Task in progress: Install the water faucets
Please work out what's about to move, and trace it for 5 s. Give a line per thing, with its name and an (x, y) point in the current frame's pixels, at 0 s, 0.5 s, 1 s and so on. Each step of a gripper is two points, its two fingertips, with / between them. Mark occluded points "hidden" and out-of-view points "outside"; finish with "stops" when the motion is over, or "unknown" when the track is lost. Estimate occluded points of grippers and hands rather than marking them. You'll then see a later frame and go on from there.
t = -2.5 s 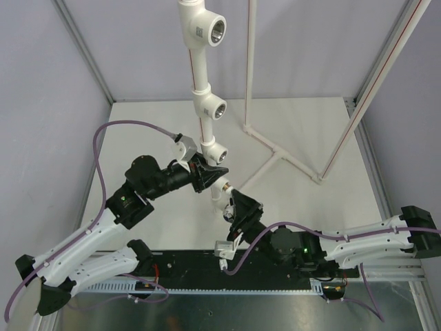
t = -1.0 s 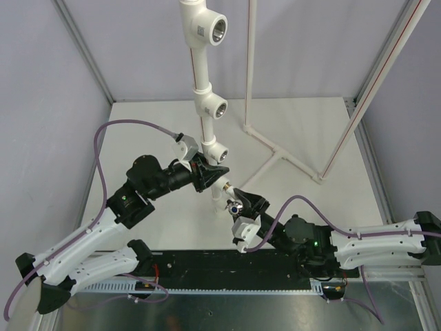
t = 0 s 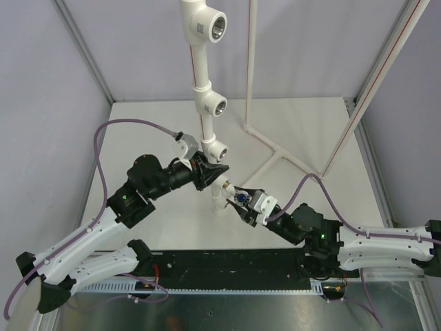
robot's right gripper: (227, 198)/(233, 187) (227, 195)/(234, 185) (229, 193)/(235, 185) (229, 191)/(235, 186) (229, 189)/(233, 188) (230, 188)/(232, 188) (228, 190)/(234, 185) (229, 191)/(235, 180) stops

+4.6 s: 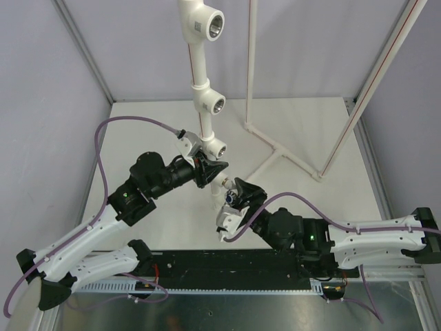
white faucet with chrome knob: (232, 192) (233, 191) (234, 190) (235, 190) (239, 190) (244, 191) (248, 193) (253, 195) (253, 197) (252, 200) (247, 204)
robot's left gripper: (225, 159)/(229, 165) (225, 159)/(229, 164) (224, 159)/(229, 164) (224, 158)/(228, 164) (224, 158)/(228, 164) (224, 159)/(229, 165) (227, 162)/(231, 167) (231, 168)/(235, 174) stops
robot's right gripper: (230, 188)/(235, 178) (228, 188)/(235, 179) (226, 189)/(235, 180) (224, 190)/(234, 183) (222, 191)/(231, 184) (227, 190)/(234, 185) (230, 192)/(236, 187) (238, 195)/(243, 191) (238, 193)/(243, 192) (238, 193)/(240, 197) (237, 193)/(235, 200)

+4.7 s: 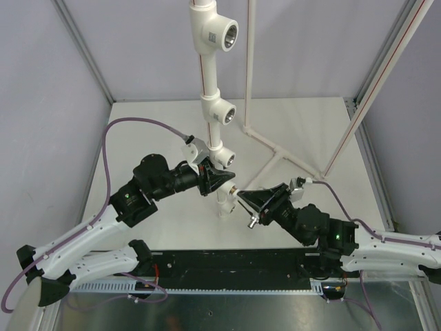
white faucet with chrome knob: (250, 203) (246, 205) (247, 208) (260, 205) (275, 202) (259, 220) (245, 223) (239, 223) (238, 217) (238, 210) (237, 208)
robot's left gripper: (232, 168)/(236, 174) (231, 168)/(234, 174) (235, 170)/(238, 177) (236, 172)/(239, 178) (227, 175)/(237, 198) (197, 202)/(197, 228) (219, 217)/(216, 238) (226, 219)/(224, 233) (225, 218)/(225, 224) (224, 211)/(224, 217) (226, 211)/(225, 217)
robot's right gripper: (239, 193)/(239, 199) (236, 193)/(234, 201) (239, 190)/(232, 204) (249, 194)/(246, 203) (257, 202)/(259, 204) (248, 237)/(248, 226) (225, 242)/(224, 229) (224, 241)/(223, 228) (229, 239)/(229, 215) (237, 220)/(239, 203) (230, 215)/(231, 205)

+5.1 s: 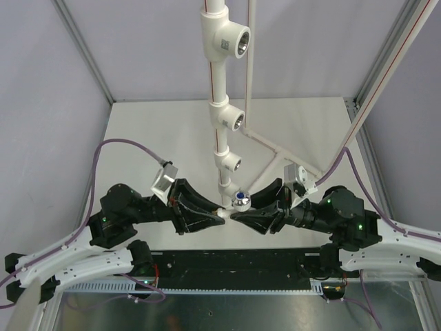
white faucet with chrome knob: (236, 208) (243, 209) (247, 211) (247, 212) (264, 212) (269, 227) (265, 226) (262, 224) (260, 221) (262, 220) (264, 220)
robot's left gripper: (227, 212)/(226, 218) (229, 212)/(229, 218) (232, 212)/(232, 218) (234, 214)/(233, 220) (219, 198)/(222, 223) (218, 196)/(223, 220) (232, 203)/(235, 225) (241, 204)/(243, 224) (244, 207)/(246, 221) (249, 212)/(249, 214) (248, 211)/(248, 213)
robot's right gripper: (229, 215)/(231, 204) (230, 226)/(232, 212) (232, 226)/(235, 209) (230, 224)/(232, 212) (245, 218)/(248, 207) (253, 237)/(253, 223) (251, 224)/(253, 211) (245, 223)/(247, 210) (242, 223)/(245, 210) (246, 221)/(250, 204) (252, 223)/(258, 200)

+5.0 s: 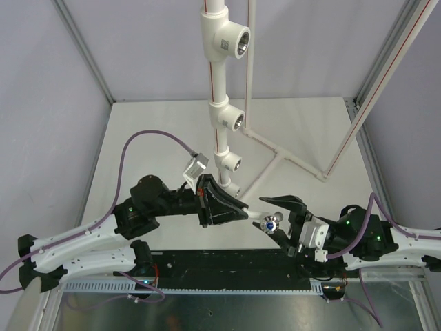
white faucet with chrome knob: (265, 220) (265, 222) (265, 222) (265, 223) (266, 221) (268, 219) (269, 217) (270, 216) (270, 215) (274, 208) (275, 203)
robot's left gripper: (248, 211)/(248, 213) (248, 213)/(247, 215) (248, 211)/(247, 213) (249, 210)/(248, 213) (251, 211)/(250, 213) (252, 210)/(252, 212) (255, 210)/(255, 212) (256, 209)/(255, 211) (257, 208)/(256, 210) (257, 205)/(256, 210) (218, 197)/(223, 215)
robot's right gripper: (252, 223)/(258, 200) (247, 219)/(251, 204) (244, 221)/(248, 204) (245, 217)/(249, 204) (248, 217)/(253, 201) (250, 214)/(252, 206) (252, 215)/(255, 206) (252, 214)/(255, 205) (253, 212)/(257, 201) (253, 213)/(256, 204) (266, 203)/(270, 196)

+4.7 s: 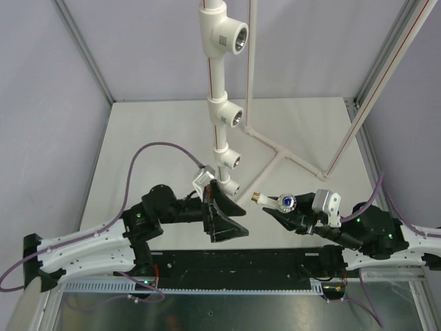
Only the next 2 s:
white faucet with chrome knob: (278, 203) (272, 202) (266, 202) (261, 202) (255, 201)
robot's left gripper: (246, 211)/(248, 229) (204, 184)/(215, 200) (205, 167)/(222, 185) (225, 163)/(239, 182) (232, 170)/(235, 174)
robot's right gripper: (262, 207)/(265, 199) (263, 203)/(267, 197) (259, 206)/(263, 200) (254, 207)/(258, 201) (250, 206)/(255, 200)

